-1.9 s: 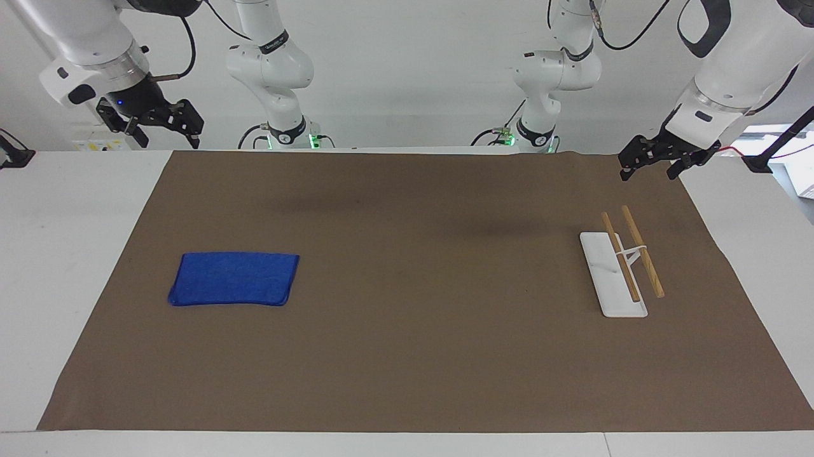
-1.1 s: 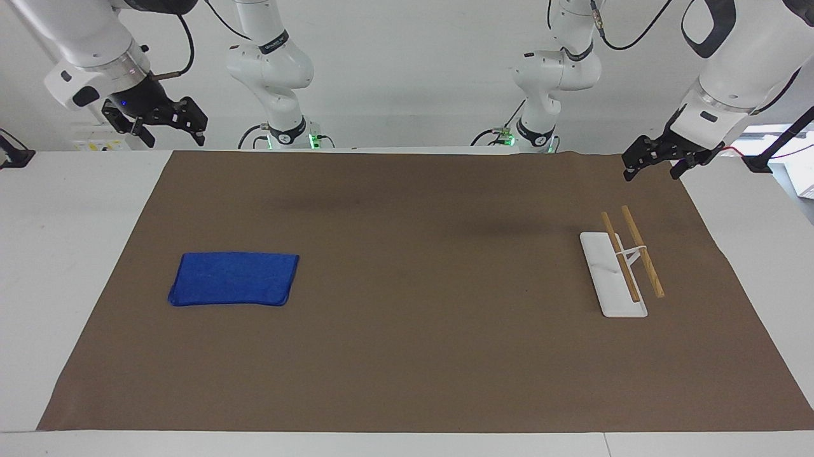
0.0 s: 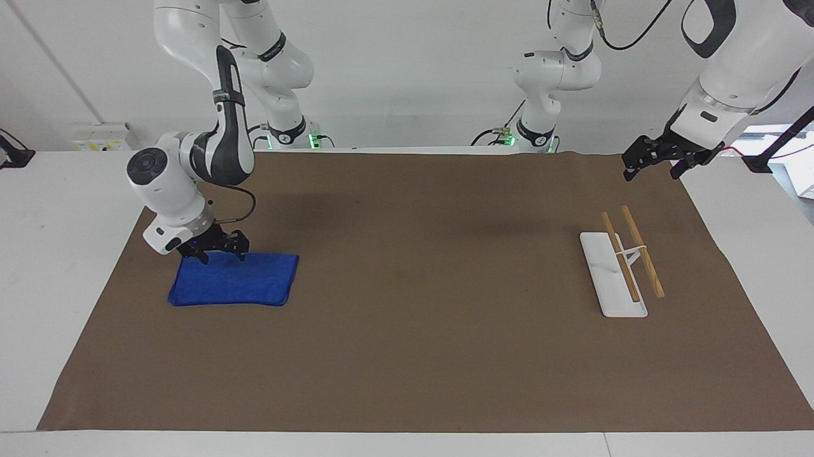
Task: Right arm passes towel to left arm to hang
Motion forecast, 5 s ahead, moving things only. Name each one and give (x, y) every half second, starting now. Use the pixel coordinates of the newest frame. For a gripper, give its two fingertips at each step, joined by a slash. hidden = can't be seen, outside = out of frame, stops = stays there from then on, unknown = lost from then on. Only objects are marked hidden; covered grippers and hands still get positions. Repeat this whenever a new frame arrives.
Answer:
blue towel: (234, 278) (234, 278) (234, 278) (233, 278) (234, 276) (276, 264) (342, 240) (391, 223) (433, 211) (444, 209) (449, 209)
robot's left gripper: (630, 177)/(673, 175) (630, 177)/(673, 175) (630, 177)/(673, 175) (630, 177)/(673, 175) (630, 177)/(673, 175) (633, 175)/(676, 173) (595, 186)/(629, 171) (589, 189)/(622, 173) (589, 189)/(622, 173) (568, 202)/(595, 182) (570, 208)/(593, 185)
robot's right gripper: (206, 260)/(241, 257) (212, 272)/(244, 270) (216, 274)/(248, 273) (228, 275)/(241, 274) (233, 273)/(236, 273) (262, 256)/(265, 256) (347, 227)/(349, 227) (393, 211)/(395, 212) (422, 206)/(423, 208) (434, 200)/(435, 202) (439, 202)/(440, 203)

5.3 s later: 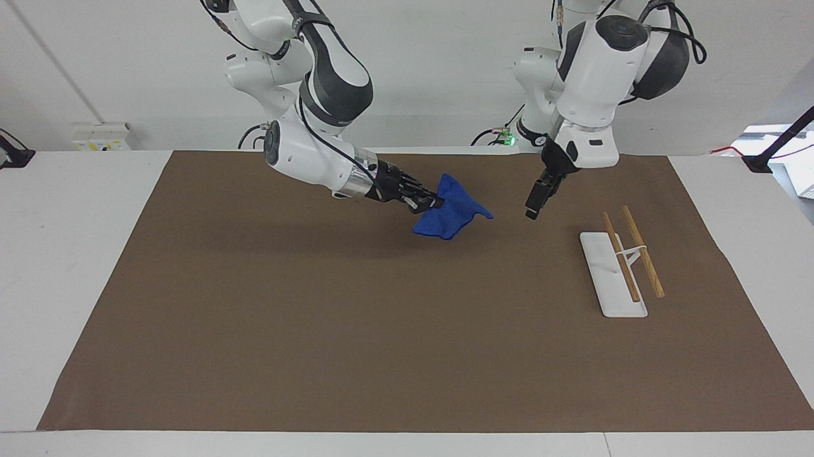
blue towel: (452, 208) (455, 209) (455, 209) (455, 209) (455, 209) (478, 225) (518, 246) (570, 257) (623, 264) (638, 266) (636, 265)
robot's left gripper: (534, 216)/(552, 193) (489, 221)/(501, 196) (490, 221)/(495, 210) (488, 220)/(492, 210) (487, 214)/(488, 214) (492, 216)/(493, 215) (549, 220)/(550, 219) (615, 228)/(615, 227) (679, 242)/(679, 242) (693, 237)/(693, 237) (695, 234)/(695, 233)
robot's right gripper: (440, 202)/(441, 204) (447, 201)/(449, 203) (447, 202)/(448, 203) (447, 201)/(448, 203) (447, 201)/(448, 203) (436, 201)/(445, 209) (328, 215)/(362, 220) (199, 179)/(246, 180) (163, 131)/(215, 133) (172, 139)/(222, 140) (166, 142)/(215, 144)

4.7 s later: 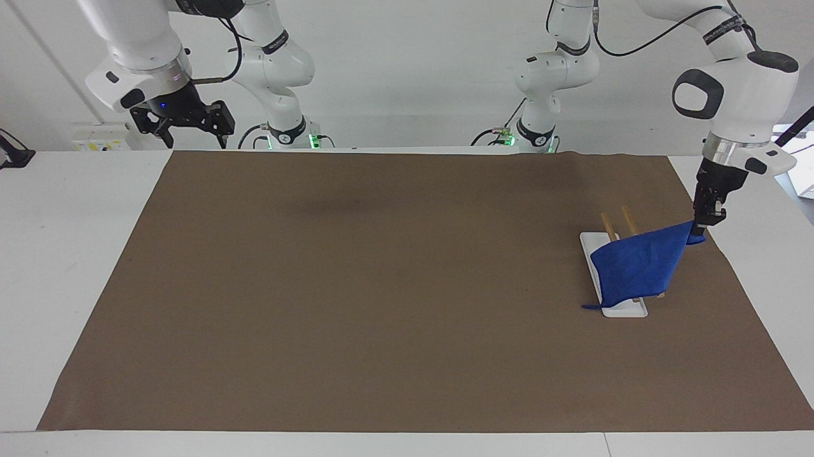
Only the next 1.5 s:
robot's left gripper: (698, 233)/(698, 233) (696, 236)/(694, 231) (726, 237)/(715, 214) (689, 197)/(702, 172)
robot's right gripper: (173, 144)/(222, 145) (153, 146)/(202, 148) (161, 147)/(210, 148) (160, 147)/(209, 148)

